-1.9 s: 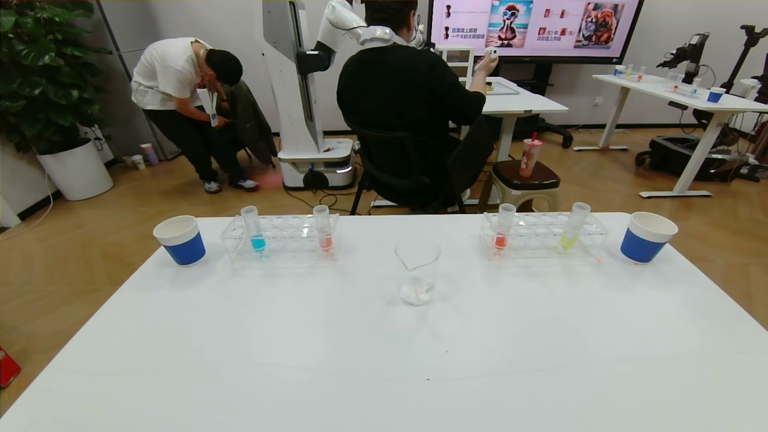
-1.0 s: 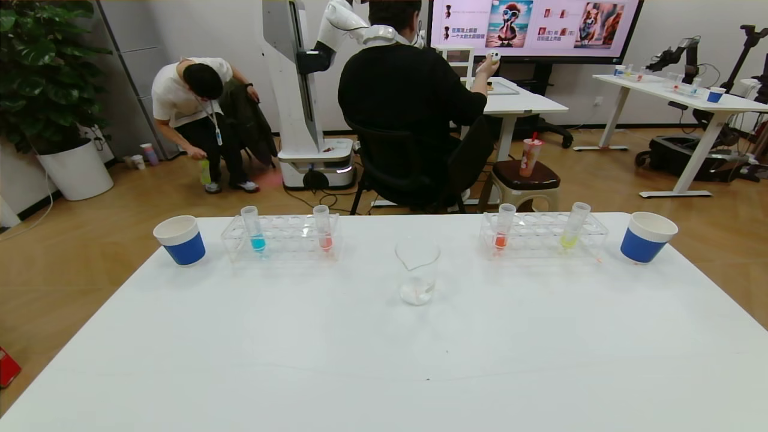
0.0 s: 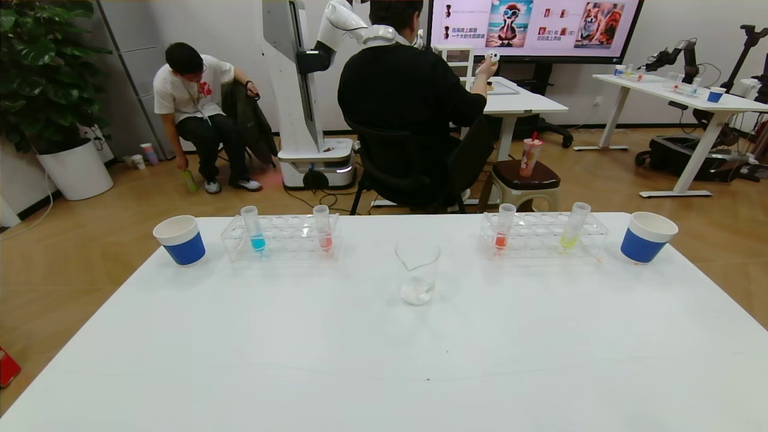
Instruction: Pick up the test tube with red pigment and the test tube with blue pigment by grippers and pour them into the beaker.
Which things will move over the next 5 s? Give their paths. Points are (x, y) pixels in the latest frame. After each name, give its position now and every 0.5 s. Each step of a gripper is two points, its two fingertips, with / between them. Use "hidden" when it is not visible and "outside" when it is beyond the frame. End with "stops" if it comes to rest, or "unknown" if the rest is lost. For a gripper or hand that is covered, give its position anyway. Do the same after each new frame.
test tube with red pigment: (503, 228) (503, 228) (503, 228) (503, 228) (503, 228) (503, 228) (503, 228) (503, 225) (504, 220) (505, 204) (486, 190)
robot's right gripper: outside (616, 164)/(682, 163) (530, 192)/(585, 193) (493, 203)/(543, 203) (483, 209)/(531, 210) (475, 210)/(520, 210) (477, 209)/(521, 209) (497, 204)/(509, 204) (497, 200)/(510, 200) (504, 181)/(517, 181) (481, 168)/(493, 165)

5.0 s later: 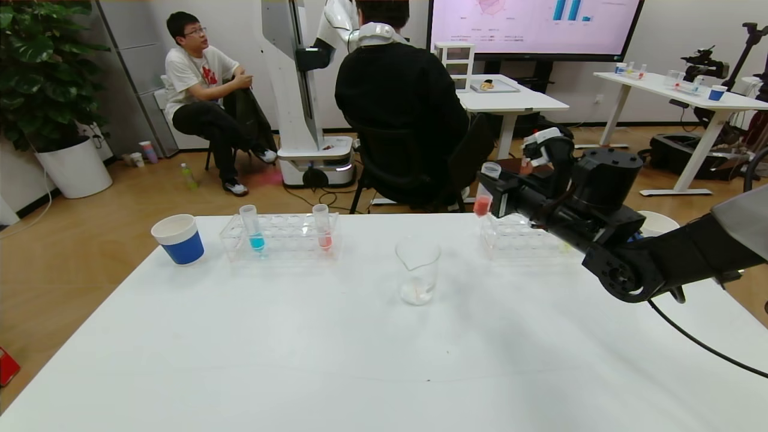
test tube with red pigment: (486, 190) (463, 195) (439, 200) (434, 208) (428, 206) (426, 205) (428, 202) (427, 198) (425, 194) (428, 177) (445, 166)
robot's right gripper: (481, 168)/(493, 165) (442, 167)/(453, 158) (430, 196)/(438, 183) (425, 208)/(431, 194) (418, 207)/(423, 193) (417, 211)/(421, 197) (418, 208)/(422, 195) (416, 210)/(419, 198) (416, 205)/(419, 194) (415, 200)/(418, 189) (430, 135)/(439, 120)

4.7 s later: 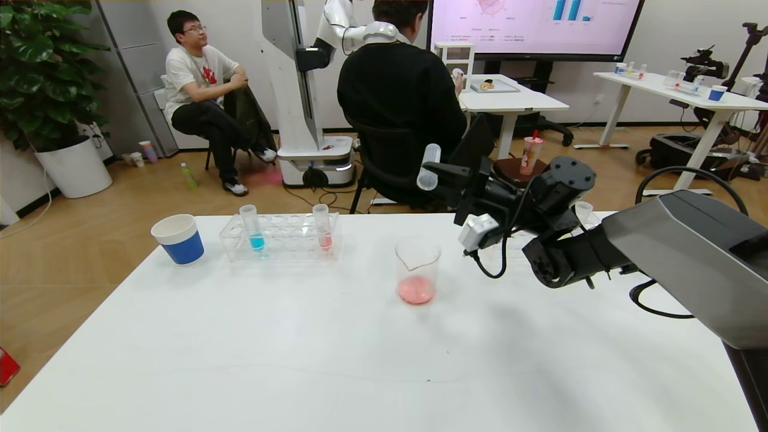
test tube with red pigment: (430, 167) (459, 164) (488, 162) (556, 177) (648, 175) (686, 187) (687, 200) (671, 212) (655, 223) (651, 226) (645, 228)
robot's right gripper: (419, 174)/(424, 161) (447, 111)/(460, 98) (484, 140)/(499, 135) (548, 147)/(564, 145) (658, 150)/(675, 151) (687, 161)/(704, 162) (687, 174)/(702, 176) (668, 188)/(683, 189) (650, 200)/(664, 202) (651, 205)/(665, 207) (631, 202)/(683, 208)

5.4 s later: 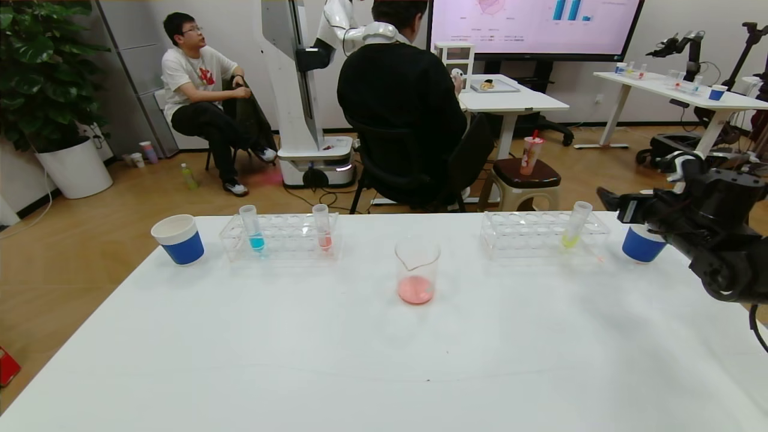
robot's left gripper: outside outside outside outside outside outside outside outside outside outside/(14, 414) (48, 233)/(136, 238)
robot's right gripper: (603, 184)/(654, 187) (576, 151)/(632, 152) (688, 101)/(766, 106) outside outside outside outside stops

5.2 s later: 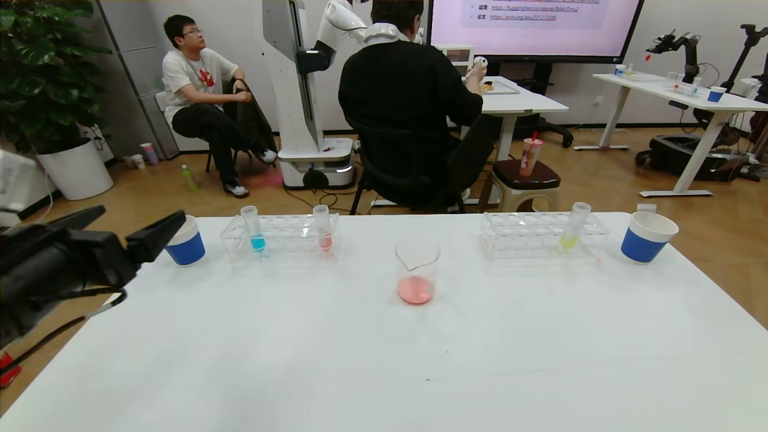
test tube with blue pigment: (253, 230) (253, 230) (253, 230) (253, 230) (253, 230) (253, 230) (253, 229) (248, 216) (252, 199) (297, 183) (365, 167)
robot's left gripper: (105, 215)/(181, 218) (183, 217)/(240, 218) (208, 230)/(258, 229) (222, 214)/(269, 215) (226, 214)/(271, 215) (238, 214)/(262, 214) (244, 215)/(256, 215) (241, 202)/(253, 203) (235, 179)/(248, 179) (292, 151)/(302, 153) (371, 142)/(381, 147)

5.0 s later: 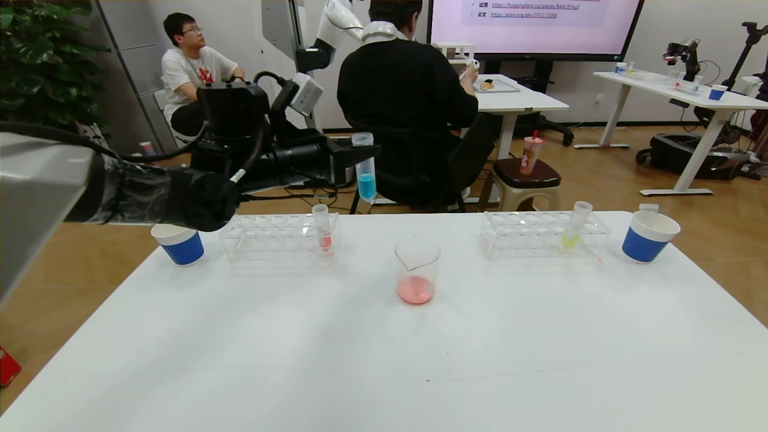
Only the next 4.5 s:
test tube with blue pigment: (365, 167) (391, 165) (392, 177) (396, 185) (400, 193) (403, 197) (404, 201) (406, 202) (409, 201) (413, 197)
robot's left gripper: (371, 142)/(381, 147) (402, 141)/(410, 152) (407, 162)/(413, 176) (407, 165)/(412, 180) (416, 183)/(418, 198) (420, 190)/(421, 204) (422, 198)/(422, 211) (428, 201)/(427, 214) stops

